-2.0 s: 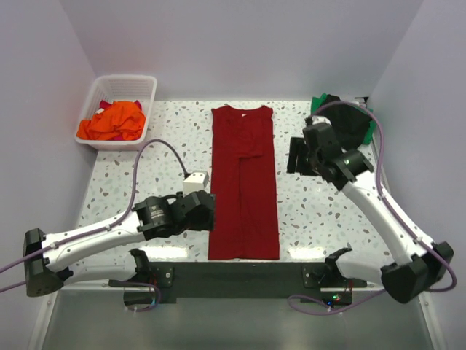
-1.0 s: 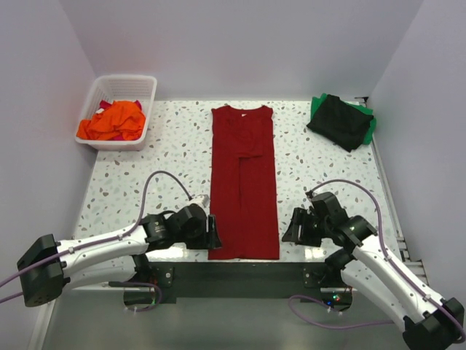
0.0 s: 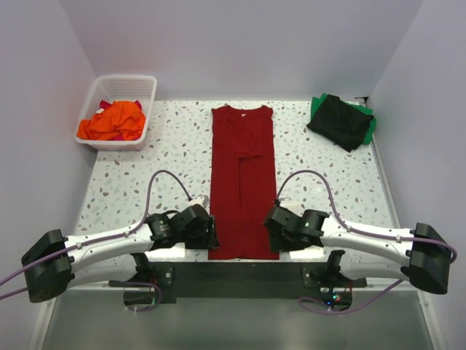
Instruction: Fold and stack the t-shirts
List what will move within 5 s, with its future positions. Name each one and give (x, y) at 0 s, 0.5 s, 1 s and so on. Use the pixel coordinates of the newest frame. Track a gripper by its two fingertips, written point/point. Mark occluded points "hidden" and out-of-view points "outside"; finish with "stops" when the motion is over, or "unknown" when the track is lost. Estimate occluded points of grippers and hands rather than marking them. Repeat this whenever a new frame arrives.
dark red t-shirt: (244, 184) (244, 184) (244, 184) (244, 184) (244, 184) (243, 183) (243, 176) (244, 163) (244, 158) (244, 155) (243, 153)
robot's left gripper: (205, 245)/(219, 244) (203, 247)/(216, 246) (207, 248)/(217, 247) (212, 251)/(217, 251) (214, 252)/(214, 252) (212, 246)/(212, 246) (215, 227)/(215, 227) (218, 207)/(218, 207) (217, 178)/(217, 178) (217, 160)/(217, 160) (217, 155)/(217, 155)
robot's right gripper: (272, 248)/(286, 247) (268, 251)/(280, 250) (271, 253)/(281, 253) (271, 255)/(277, 255) (273, 255)/(273, 255) (273, 249)/(273, 249) (272, 232)/(272, 232) (279, 201)/(279, 201) (275, 174)/(275, 174) (273, 159)/(273, 159) (270, 153)/(270, 153)

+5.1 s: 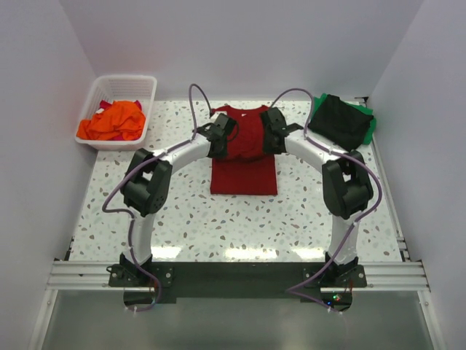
robot's left gripper: (216, 154)/(219, 154) (211, 146)/(221, 145) (221, 150)/(230, 150) (223, 167)/(232, 167) (221, 160)/(230, 160) (219, 144)/(227, 143) (209, 168)/(219, 168) (205, 199)/(215, 198) (206, 189)/(214, 187) (210, 190)/(218, 188) (215, 190)/(215, 190)
robot's right gripper: (269, 150)/(272, 150) (266, 139)/(273, 140) (270, 148)/(277, 149) (261, 160)/(267, 160) (254, 155)/(260, 155) (258, 143)/(264, 143) (274, 163)/(285, 164) (272, 192)/(283, 193) (269, 192)/(279, 193) (270, 190)/(274, 190) (270, 190)/(270, 190)

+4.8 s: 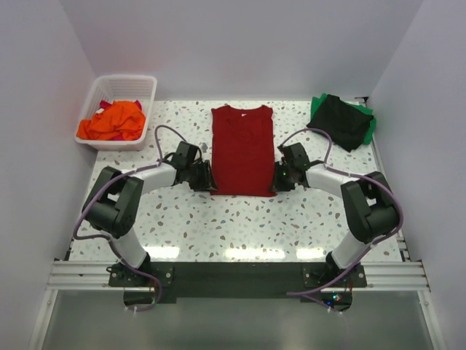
dark red t-shirt: (243, 152) (242, 153) (245, 167) (247, 183) (247, 185) (247, 177) (248, 171) (247, 168) (247, 167) (246, 164) (246, 159)
robot's left gripper: (212, 190)/(218, 188) (214, 190)/(214, 190) (213, 205)/(213, 205) (214, 219)/(214, 219) (212, 222)/(212, 222) (213, 202)/(213, 202) (212, 185)/(212, 185) (211, 161)/(211, 161) (215, 155)/(215, 155) (216, 143)/(216, 143) (215, 142)/(216, 141)
robot's right gripper: (271, 190)/(271, 190) (271, 191)/(271, 191) (274, 206)/(274, 206) (279, 222)/(279, 222) (283, 222)/(283, 222) (284, 202)/(284, 202) (283, 183)/(283, 183) (280, 158)/(280, 158) (278, 152)/(278, 152) (275, 145)/(275, 145) (272, 137)/(274, 137)

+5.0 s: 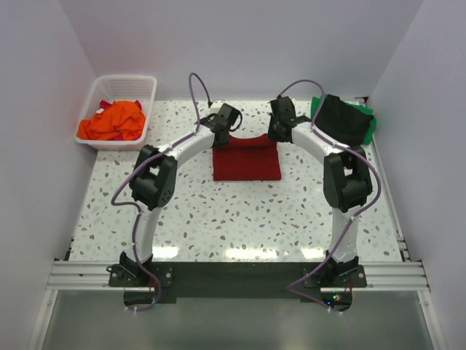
robot's left gripper: (214, 141)/(217, 141) (207, 133)/(215, 131) (210, 124)/(218, 122) (219, 151)/(226, 151) (213, 171)/(220, 170) (212, 170)/(218, 170) (199, 151)/(209, 150) (198, 162)/(211, 161) (201, 164)/(215, 163) (200, 166)/(214, 165) (200, 167)/(214, 167)
robot's right gripper: (272, 137)/(274, 137) (272, 132)/(277, 132) (271, 131)/(276, 132) (265, 148)/(270, 149) (269, 174)/(273, 174) (271, 175)/(275, 176) (277, 155)/(286, 156) (278, 165)/(289, 165) (278, 168)/(289, 167) (273, 171)/(285, 170) (266, 162)/(277, 163)

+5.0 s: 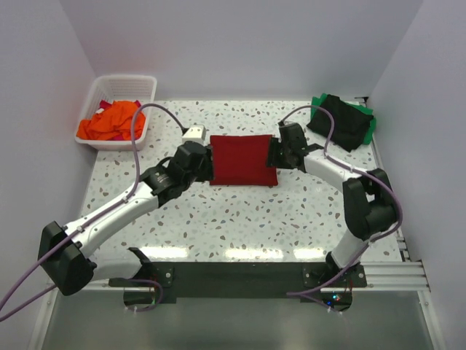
dark red t-shirt: (243, 160) (243, 160) (243, 160) (243, 160) (242, 160) (240, 162) (264, 164) (297, 167) (323, 167) (343, 168) (352, 168)
robot's left gripper: (199, 167)/(214, 167) (209, 163)/(223, 165) (214, 155)/(227, 157) (213, 153)/(226, 154) (211, 151)/(224, 152) (206, 148)/(220, 148) stops
robot's right gripper: (267, 163)/(278, 164) (277, 146)/(285, 148) (271, 155)/(278, 156) (268, 157)/(276, 159) (261, 158)/(267, 159) (263, 161)/(264, 161) (287, 160)/(287, 160) (322, 163)/(322, 163) (350, 161)/(350, 161) (371, 163)/(371, 163) (378, 162)/(378, 162)

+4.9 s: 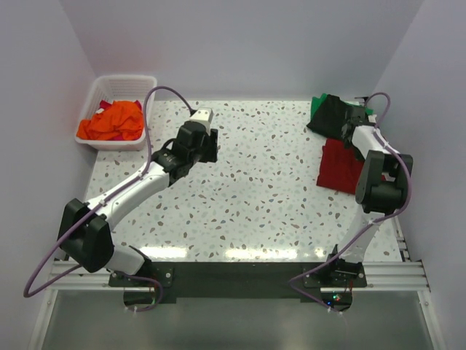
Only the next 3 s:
robot's right gripper: (378, 163)/(378, 163) (380, 155)/(385, 155) (371, 157)/(387, 158) (340, 156)/(356, 157) (311, 143)/(329, 145) (290, 149)/(309, 150) (279, 152)/(298, 152)

